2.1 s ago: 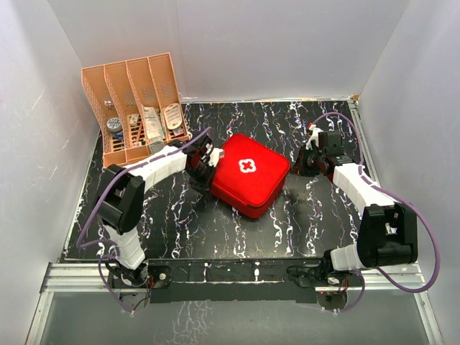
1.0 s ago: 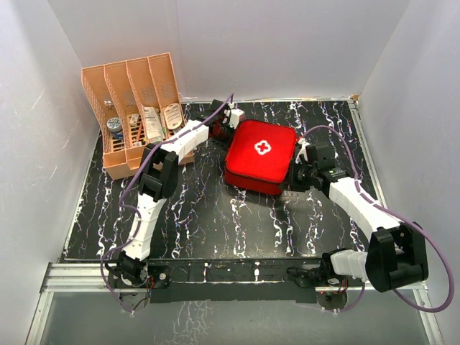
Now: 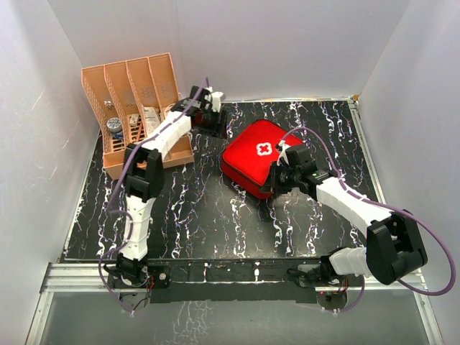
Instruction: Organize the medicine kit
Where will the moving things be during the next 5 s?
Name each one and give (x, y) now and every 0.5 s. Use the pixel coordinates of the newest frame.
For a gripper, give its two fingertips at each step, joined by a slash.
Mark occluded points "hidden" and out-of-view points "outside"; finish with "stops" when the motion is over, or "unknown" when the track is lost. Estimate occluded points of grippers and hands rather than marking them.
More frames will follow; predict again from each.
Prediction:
red first-aid case: (262, 157) (262, 155) (260, 150) (258, 146) (257, 145) (258, 144) (258, 145) (260, 145) (261, 145) (261, 148) (258, 154)
robot's left gripper: (216, 135)/(225, 137) (211, 151)/(221, 144) (219, 155)/(228, 146) (222, 160)/(230, 151) (225, 156)/(233, 147) (229, 149)/(230, 149) (228, 149)/(228, 149) (229, 153)/(230, 153) (232, 153)/(232, 153) (231, 155)/(231, 155) (227, 160)/(227, 160)
robot's right gripper: (262, 189)/(262, 189) (260, 187)/(260, 187) (254, 179)/(254, 179) (245, 173)/(245, 173) (241, 172)/(241, 172) (239, 171)/(239, 171) (242, 173)/(242, 173) (252, 176)/(252, 176) (260, 173)/(260, 173) (278, 173)/(278, 173) (299, 163)/(299, 163)

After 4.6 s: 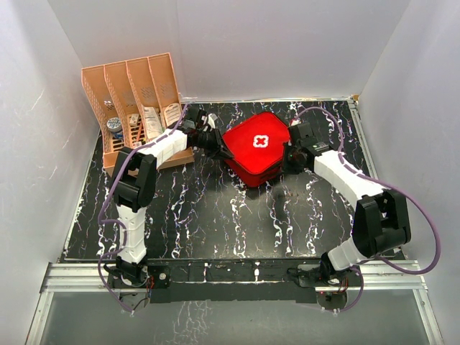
red first-aid case: (261, 149) (258, 155) (259, 160) (266, 161) (267, 162) (267, 160) (267, 155) (268, 154) (269, 153) stops
robot's left gripper: (230, 157)/(231, 157) (226, 162)/(226, 162) (223, 171)/(223, 171) (223, 158)/(225, 158) (218, 152)/(218, 152) (224, 172)/(224, 172) (234, 152)/(234, 152) (237, 140)/(237, 140) (240, 142)/(240, 142) (221, 144)/(227, 144) (224, 155)/(232, 153)
robot's right gripper: (282, 171)/(282, 171) (300, 163)/(300, 163) (304, 163)/(304, 163) (309, 162)/(309, 162) (309, 166)/(309, 166) (308, 166)/(308, 166) (298, 172)/(298, 172) (275, 183)/(275, 183) (251, 189)/(251, 189) (252, 182)/(252, 182) (262, 151)/(279, 155)

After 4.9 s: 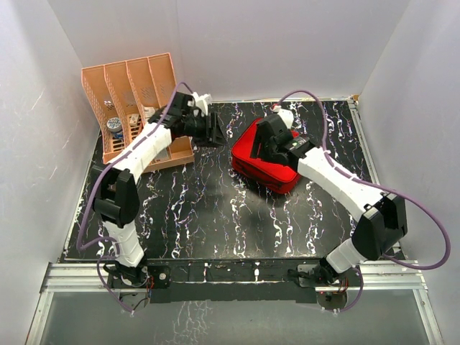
red first-aid case: (272, 155) (272, 155) (273, 155) (273, 155) (271, 161) (260, 168) (243, 172) (237, 179) (234, 185) (231, 190) (229, 191)
robot's left gripper: (219, 145)/(227, 144) (241, 160)/(251, 153) (242, 166)/(252, 157) (241, 167)/(251, 158) (233, 162)/(243, 154) (228, 160)/(239, 153) (219, 148)/(230, 141) (215, 153)/(226, 148) (206, 164)/(219, 160) (193, 170)/(208, 168) (201, 158)/(215, 156)
robot's right gripper: (256, 153)/(270, 156) (294, 144)/(313, 152) (305, 134)/(325, 143) (297, 128)/(312, 134) (297, 143)/(302, 145) (294, 155)/(299, 157) (277, 173)/(282, 175) (271, 186)/(277, 187) (269, 185)/(276, 187) (264, 182)/(275, 185) (261, 172)/(273, 175)

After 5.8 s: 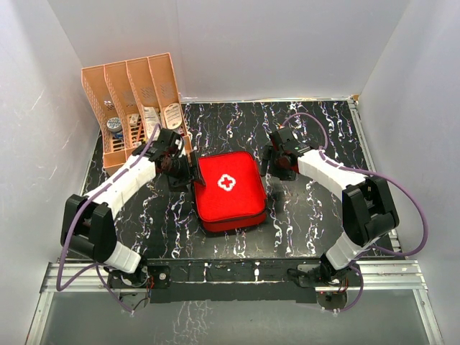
red first-aid case: (229, 191) (233, 190) (249, 180) (258, 156) (257, 140) (257, 136) (254, 136) (249, 135) (243, 133) (240, 131) (239, 131)
robot's left gripper: (189, 190)/(204, 184) (205, 189)/(210, 186) (219, 178)/(219, 178) (230, 154)/(230, 154) (231, 145)/(231, 145) (231, 143)/(231, 142) (230, 144)/(230, 144) (225, 144)/(226, 144) (219, 143)/(219, 142) stops
robot's right gripper: (264, 175)/(279, 178) (267, 172)/(284, 175) (271, 162)/(288, 165) (248, 169)/(264, 169) (242, 176)/(259, 175) (243, 168)/(258, 169) (238, 173)/(250, 174) (236, 166)/(247, 169) (237, 159)/(245, 161) (238, 160)/(239, 160) (236, 160)/(240, 161)

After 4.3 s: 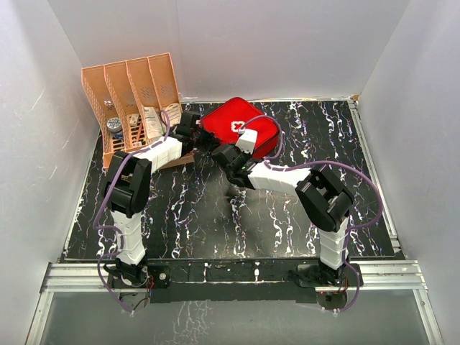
red first-aid case: (240, 131) (239, 131) (239, 131) (237, 131) (235, 132) (234, 135) (237, 133) (244, 125) (250, 128) (252, 130) (253, 131)
robot's left gripper: (218, 142)/(218, 142) (218, 142)/(218, 141) (218, 142)/(218, 141) (216, 141)/(217, 141) (215, 142)/(216, 141) (214, 147)/(214, 146) (213, 149)/(213, 148) (234, 137)/(234, 137) (252, 156)/(256, 149) (244, 152)/(252, 148) (235, 137)/(244, 137)
robot's right gripper: (237, 159)/(242, 160) (236, 160)/(239, 160) (236, 161)/(240, 162) (235, 160)/(238, 160) (235, 158)/(235, 158) (268, 147)/(268, 147) (275, 147)/(276, 147) (270, 147)/(276, 149) (274, 140)/(287, 145) (281, 148)/(295, 152) (279, 152)/(288, 152)

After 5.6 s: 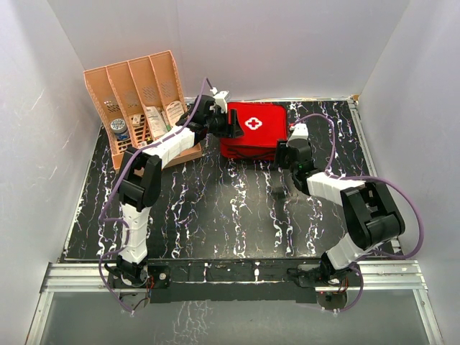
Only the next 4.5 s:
robot's left gripper: (234, 132)/(243, 133) (236, 132)/(244, 134) (237, 134)/(245, 135) (238, 135)/(245, 137) (239, 138)/(247, 139) (243, 142)/(251, 142) (246, 146)/(255, 157) (243, 146)/(248, 161) (255, 134)/(259, 150) (260, 143)/(262, 156)
robot's right gripper: (277, 154)/(286, 154) (275, 150)/(283, 150) (276, 153)/(279, 153) (280, 153)/(280, 153) (287, 154)/(287, 154) stops

